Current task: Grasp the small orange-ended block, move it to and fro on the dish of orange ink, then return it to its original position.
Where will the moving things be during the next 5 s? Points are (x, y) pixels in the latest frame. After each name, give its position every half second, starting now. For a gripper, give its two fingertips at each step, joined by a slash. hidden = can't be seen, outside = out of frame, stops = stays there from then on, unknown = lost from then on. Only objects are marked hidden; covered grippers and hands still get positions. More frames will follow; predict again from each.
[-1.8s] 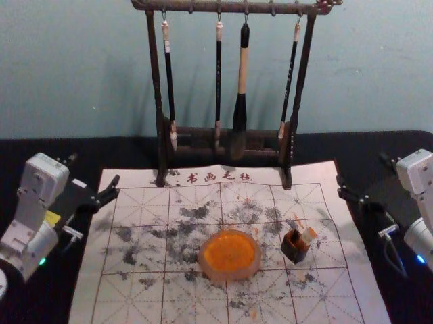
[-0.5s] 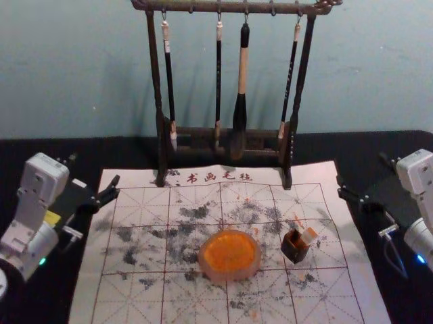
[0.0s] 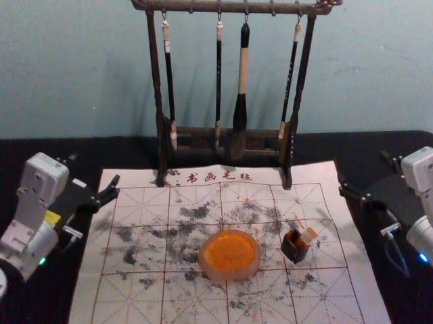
small orange-ended block: (303, 242) (303, 242) (303, 242) (303, 242) (303, 242) (303, 242) (305, 241) (306, 239) (306, 238) (305, 232) (300, 213)
robot's right gripper: (342, 174)/(381, 153) (326, 187)/(363, 165) (303, 227)/(334, 201) (296, 242)/(325, 216) (293, 243)/(322, 217) (293, 242)/(322, 217) (299, 236)/(316, 221) (307, 231)/(311, 228) (308, 231)/(311, 228) (304, 227)/(307, 224) (306, 203)/(309, 200)

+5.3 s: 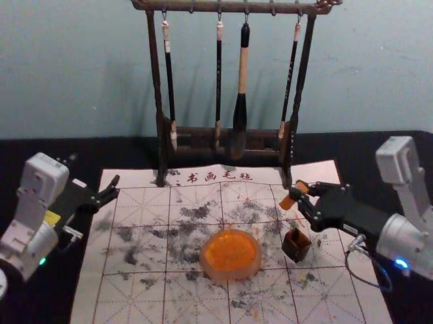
small orange-ended block: (294, 195) (268, 211) (247, 224) (247, 224) (245, 227) (232, 238) (224, 242) (231, 238) (238, 239) (237, 247) (229, 245)
robot's right gripper: (294, 188)/(298, 185) (261, 197)/(265, 193) (244, 217)/(247, 213) (245, 216)/(248, 212) (245, 219)/(248, 215) (228, 232)/(230, 228) (219, 238)/(221, 234) (228, 230)/(230, 226) (240, 233)/(242, 229) (233, 245)/(235, 241) (221, 245)/(223, 240)

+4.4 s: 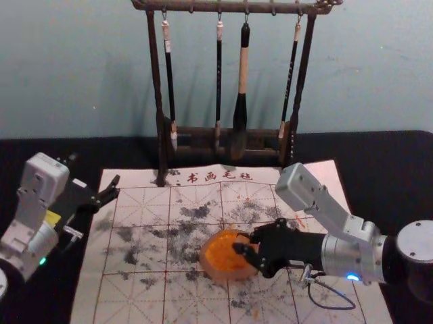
small orange-ended block: (238, 248) (230, 245) (223, 243) (232, 238) (242, 240) (235, 244) (228, 240) (230, 237) (238, 241) (238, 241) (233, 238)
robot's right gripper: (236, 243)/(238, 239) (222, 246)/(224, 241) (220, 238)/(222, 234) (230, 231)/(232, 227) (240, 234)/(242, 230) (232, 241)/(234, 237) (224, 234)/(226, 229) (230, 227)/(232, 223) (241, 233)/(243, 229) (231, 239)/(233, 235) (225, 235)/(227, 231)

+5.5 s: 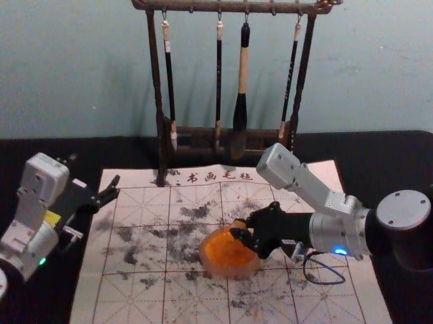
small orange-ended block: (235, 233) (240, 237) (249, 226) (289, 217) (303, 225) (300, 232) (297, 236) (295, 239) (300, 242) stops
robot's right gripper: (234, 228)/(236, 224) (238, 232)/(240, 228) (247, 219)/(250, 215) (286, 209)/(289, 205) (299, 216)/(302, 212) (297, 225)/(300, 221) (292, 232)/(295, 229) (292, 233)/(294, 229) (288, 236)/(296, 226) (282, 243)/(301, 218) (276, 237)/(302, 205)

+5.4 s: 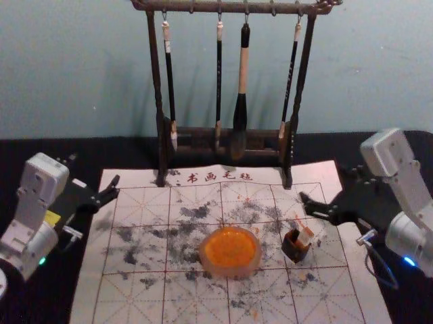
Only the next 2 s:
robot's right gripper: (306, 192)/(344, 166) (337, 219)/(377, 198) stops

